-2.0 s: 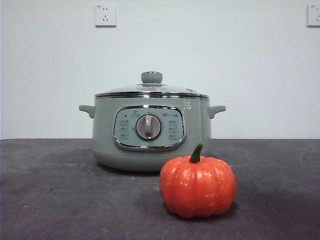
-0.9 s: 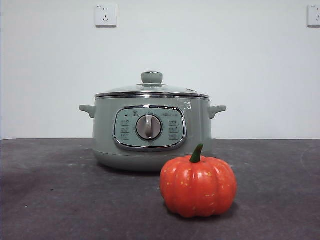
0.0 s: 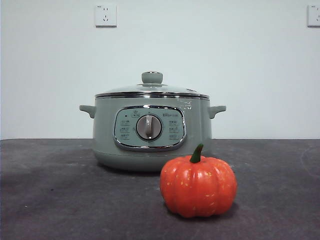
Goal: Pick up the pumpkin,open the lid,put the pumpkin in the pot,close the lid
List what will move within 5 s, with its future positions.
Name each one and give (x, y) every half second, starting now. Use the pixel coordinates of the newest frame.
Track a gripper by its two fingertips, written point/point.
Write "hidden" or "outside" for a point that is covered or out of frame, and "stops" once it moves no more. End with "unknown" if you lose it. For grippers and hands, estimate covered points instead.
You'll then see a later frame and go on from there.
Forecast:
orange toy pumpkin: (198, 185) (198, 185) (198, 185) (196, 186) (214, 117) (264, 12) (307, 0) (308, 0) (308, 0) hidden hidden
glass pot lid with green knob: (152, 88) (152, 88) (152, 88) (152, 88) (152, 88) (152, 88) (152, 88) (152, 88) (152, 88) (152, 87) (149, 66)
left gripper: outside outside outside outside outside (65, 24)/(93, 14) (123, 65)/(152, 51) (137, 83)/(167, 76) (141, 82)/(167, 77) (143, 82)/(161, 79) (142, 58)/(159, 56)
right gripper: outside (203, 49)/(245, 84) (169, 154)/(217, 157) (170, 210)/(218, 192) (188, 133)/(237, 127) (203, 25)/(257, 38) outside outside outside outside outside

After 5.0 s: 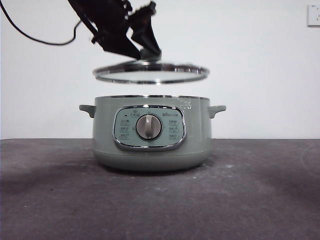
orange toy pumpkin: hidden (247, 1) (185, 40) (154, 104) hidden hidden hidden hidden hidden hidden hidden
glass pot lid with green knob: (151, 69) (97, 2) hidden hidden hidden hidden (102, 16) (135, 64) (152, 86) stops
left gripper: (142, 58)/(159, 56) outside outside outside outside outside outside (140, 71)/(158, 68) (143, 81)/(161, 79) (143, 81)/(161, 78) (135, 74)/(163, 67)
right gripper: outside outside (162, 44)/(202, 54) (137, 117)/(171, 117) (137, 134)/(174, 133) (155, 41)/(194, 46) outside outside outside outside outside

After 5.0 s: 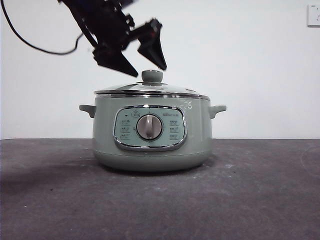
left gripper: (137, 76)/(165, 70) (111, 32)/(141, 17) outside outside outside outside outside outside outside outside outside

